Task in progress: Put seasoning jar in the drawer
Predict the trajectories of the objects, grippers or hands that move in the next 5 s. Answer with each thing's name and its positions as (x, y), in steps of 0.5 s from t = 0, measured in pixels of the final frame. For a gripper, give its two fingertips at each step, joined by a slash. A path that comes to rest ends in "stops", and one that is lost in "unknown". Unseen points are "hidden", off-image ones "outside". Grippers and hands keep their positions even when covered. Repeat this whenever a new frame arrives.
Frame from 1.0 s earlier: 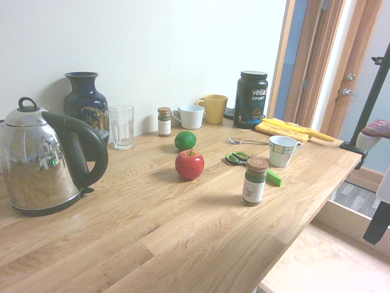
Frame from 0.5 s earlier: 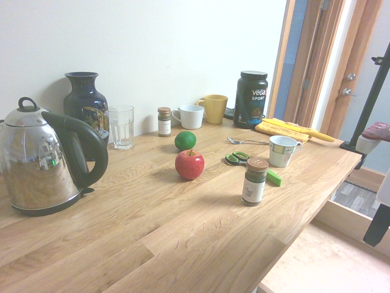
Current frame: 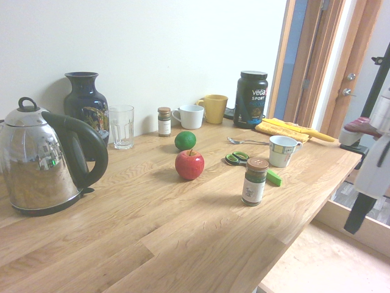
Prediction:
seasoning jar with copper lid: (255, 182) (255, 182) (255, 182) (255, 182) (255, 182) (257, 178) (261, 172) (266, 166) (323, 170) (358, 190) (380, 224)
robot gripper: (349, 232)/(367, 210) (304, 213)/(322, 197) (278, 205)/(297, 190) (257, 201)/(276, 186) (252, 202)/(269, 189) (252, 199)/(268, 188) (256, 194)/(270, 184) (259, 188)/(272, 179) (316, 193)/(327, 184) (353, 214)/(362, 204) (377, 248)/(382, 236)

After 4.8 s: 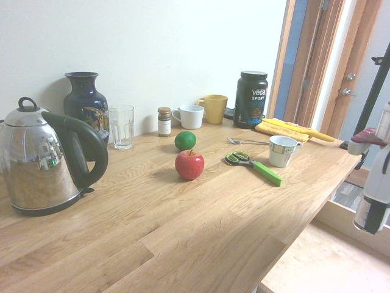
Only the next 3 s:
seasoning jar with copper lid: (374, 209) (389, 246) (377, 267) (368, 277) (363, 285) stops
robot gripper: (370, 233)/(377, 222) (389, 272)/(389, 259) (375, 292)/(383, 281) (366, 292)/(374, 290) (360, 292)/(369, 292) (357, 292)/(372, 292) (356, 292)/(376, 281)

